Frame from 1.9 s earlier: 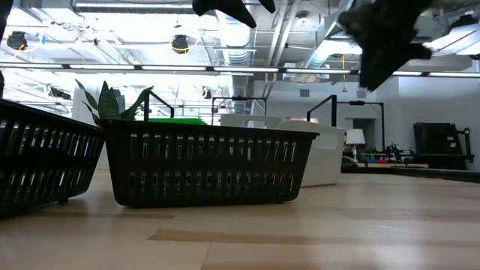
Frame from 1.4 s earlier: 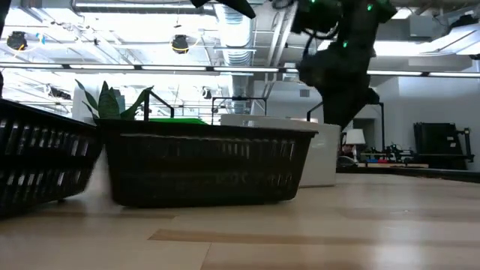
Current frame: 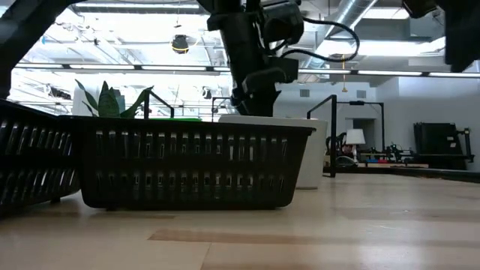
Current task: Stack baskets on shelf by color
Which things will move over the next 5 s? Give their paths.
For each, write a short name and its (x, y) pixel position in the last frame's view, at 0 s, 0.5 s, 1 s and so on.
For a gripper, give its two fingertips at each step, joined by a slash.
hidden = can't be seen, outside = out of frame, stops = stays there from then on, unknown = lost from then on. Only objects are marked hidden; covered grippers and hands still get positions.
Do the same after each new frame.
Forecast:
black slotted basket: (188, 163) (188, 163) (194, 164) (206, 166) (211, 166) stops
white plastic bin: (273, 152) (273, 152) (279, 152) (296, 150) (305, 151) (305, 151) (305, 151) (305, 151) (303, 151) (301, 151) (312, 133)
robot's left gripper: (262, 140)/(268, 142) (308, 125)/(317, 112) (263, 131)/(272, 133) (352, 127)/(365, 99) (289, 82)/(297, 64) (249, 38)/(255, 26) (235, 87)/(242, 81) (244, 110)/(254, 104) (246, 148)/(256, 146) (247, 152)/(247, 152) (262, 140)/(262, 140)
robot's right gripper: (444, 70)/(452, 76) (449, 68)/(458, 75) (440, 58)/(450, 67) (437, 52)/(446, 63) (439, 53)/(449, 63) (425, 7)/(430, 23) outside outside outside stops

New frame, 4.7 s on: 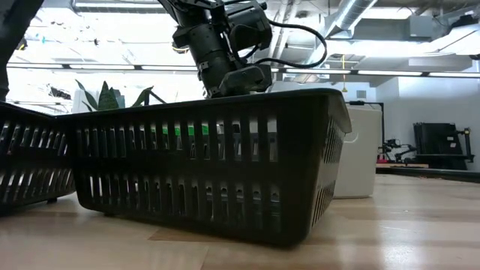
white plastic bin: (301, 151) (320, 122) (339, 93) (340, 50) (307, 36) (267, 67) (243, 97) (243, 98) (246, 94) (246, 104) (247, 114)
robot's left gripper: (248, 151)/(248, 151) (267, 134)/(267, 134) (271, 128)/(271, 128) (287, 77)/(287, 77) (270, 49)/(270, 49) (240, 72)/(240, 72) (219, 83)/(219, 83) (222, 87)/(222, 87) (228, 85)/(228, 85) (229, 94)/(229, 94) (229, 100)/(229, 100)
robot's right gripper: outside outside outside outside outside outside (361, 2)/(365, 10) (356, 11)/(360, 18) stops

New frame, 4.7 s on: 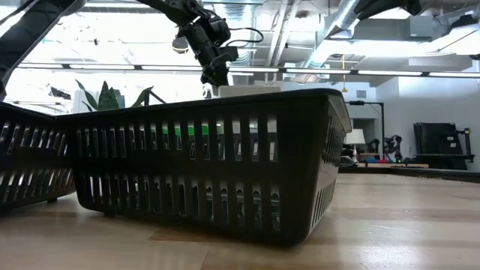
white plastic bin: (246, 110) (248, 117) (249, 120) (250, 115) (252, 101) (253, 104) (253, 109) (253, 113) (252, 117) (252, 121) (251, 122)
robot's left gripper: (230, 96)/(230, 96) (231, 102)/(232, 102) (230, 104)/(232, 103) (230, 102)/(230, 102) (230, 99)/(230, 99) (231, 99)/(231, 99) (230, 101)/(230, 101) (227, 110)/(228, 110) (228, 108)/(234, 102) (273, 75)/(273, 75) (270, 94)/(276, 92)

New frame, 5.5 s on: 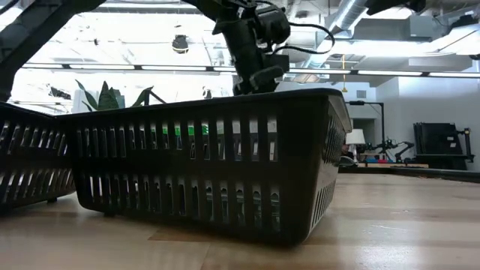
white plastic bin: hidden hidden hidden hidden hidden hidden hidden hidden hidden (395, 153) (379, 152)
robot's left gripper: (265, 120)/(271, 120) (267, 123)/(267, 123) (251, 124)/(251, 124) (243, 127)/(243, 128) (235, 123)/(237, 124) (259, 69)/(265, 64) (278, 1)/outside outside outside outside outside
robot's right gripper: (367, 7)/(369, 14) (370, 9)/(372, 16) (371, 10)/(373, 17) (372, 10)/(374, 17) (372, 10)/(374, 17) (373, 9)/(375, 17) outside outside outside (342, 129)/(345, 134) outside

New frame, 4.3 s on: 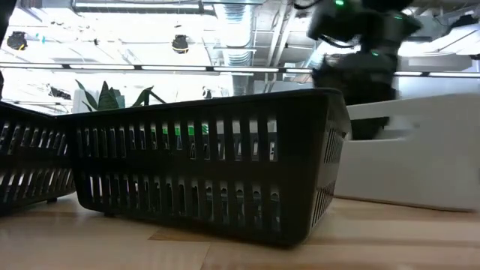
white plastic bin: (401, 153) (385, 153) (373, 152) (373, 152) (365, 144) (332, 149) (341, 81) (298, 16) (280, 41) (262, 67) (244, 92)
robot's left gripper: outside outside outside (348, 85)/(346, 73) (322, 144)/(319, 144) (300, 158)/(299, 158) (330, 97)/(330, 97) outside (247, 40)/(247, 40) (250, 76)/(250, 76) (240, 84)/(240, 84)
robot's right gripper: (381, 161)/(382, 164) (379, 44)/(381, 55) outside outside outside outside outside outside outside outside outside

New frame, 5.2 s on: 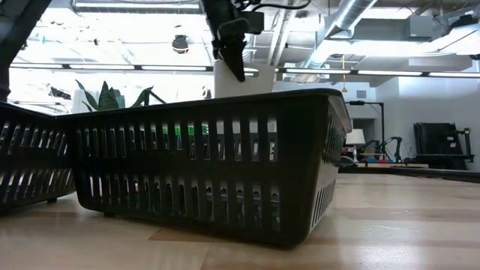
white plastic bin: (245, 89) (246, 91) (240, 109) (241, 118) (240, 120) stops
robot's left gripper: (242, 82)/(242, 82) (244, 82)/(244, 82) (237, 97)/(237, 97) (239, 98)/(241, 98) (237, 99)/(238, 97) (225, 100)/(225, 99) (229, 57)/(230, 52) (228, 7)/outside (220, 94)/(217, 89) (194, 138)/(192, 137) (168, 166)/(167, 167)

